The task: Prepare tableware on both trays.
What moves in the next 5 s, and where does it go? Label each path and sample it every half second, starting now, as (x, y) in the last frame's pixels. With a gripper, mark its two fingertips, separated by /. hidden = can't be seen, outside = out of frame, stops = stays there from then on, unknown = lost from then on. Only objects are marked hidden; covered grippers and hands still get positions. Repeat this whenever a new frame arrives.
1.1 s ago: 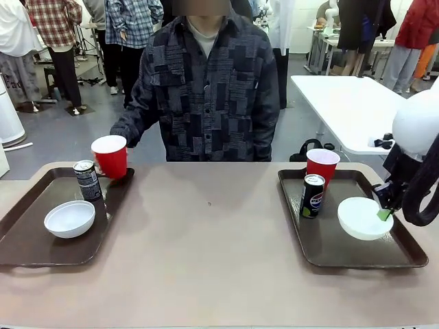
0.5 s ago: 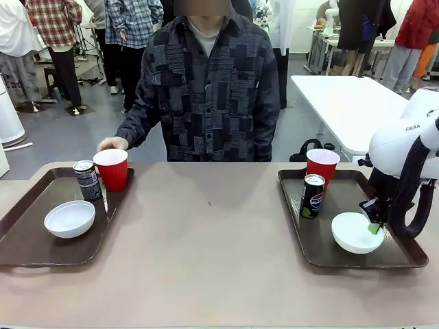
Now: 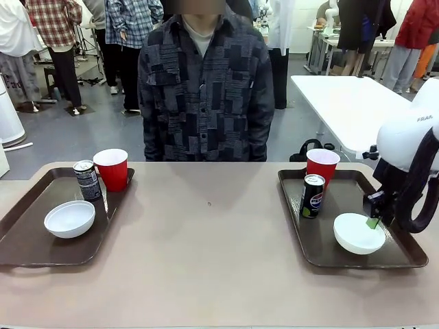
robot's right gripper: (389, 224)/(368, 227) (414, 212)/(382, 215) (428, 206)/(389, 207) (427, 206)/(389, 208) (427, 206)/(389, 208) (427, 206)/(389, 208) (437, 190)/(407, 175) outside outside outside outside

